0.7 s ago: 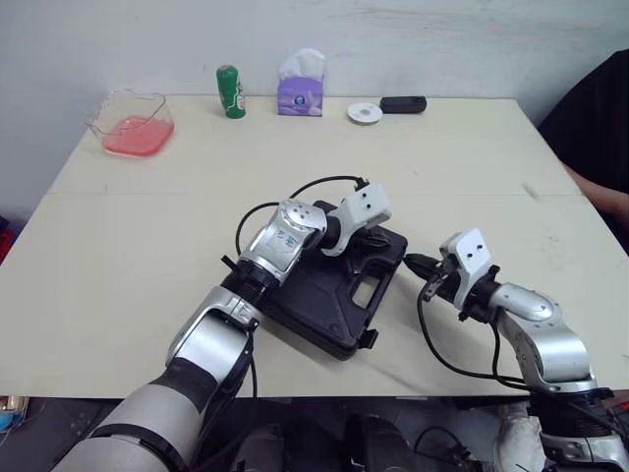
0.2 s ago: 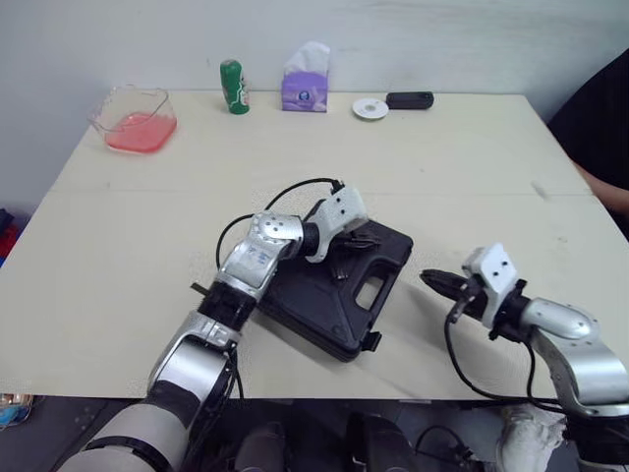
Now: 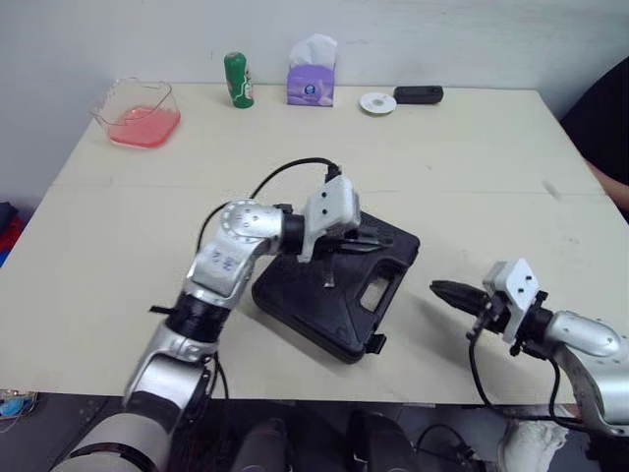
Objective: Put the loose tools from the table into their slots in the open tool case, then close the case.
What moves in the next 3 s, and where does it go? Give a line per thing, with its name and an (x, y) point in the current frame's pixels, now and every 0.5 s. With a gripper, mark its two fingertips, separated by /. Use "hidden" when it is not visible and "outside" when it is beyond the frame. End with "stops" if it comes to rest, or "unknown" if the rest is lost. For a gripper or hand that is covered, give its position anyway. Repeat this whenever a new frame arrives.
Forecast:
left gripper: (393, 245)/(391, 239) (364, 311)/(362, 306) (359, 319)/(358, 314) (356, 320)/(355, 316) (353, 318)/(352, 313) (241, 315)/(226, 293) (157, 314)/(132, 278)
right gripper: (429, 287)/(431, 283) (398, 353)/(400, 347) (379, 351)/(381, 345) (370, 345)/(372, 339) (368, 336)/(370, 330) (441, 300)/(453, 271) (495, 274)/(515, 228)

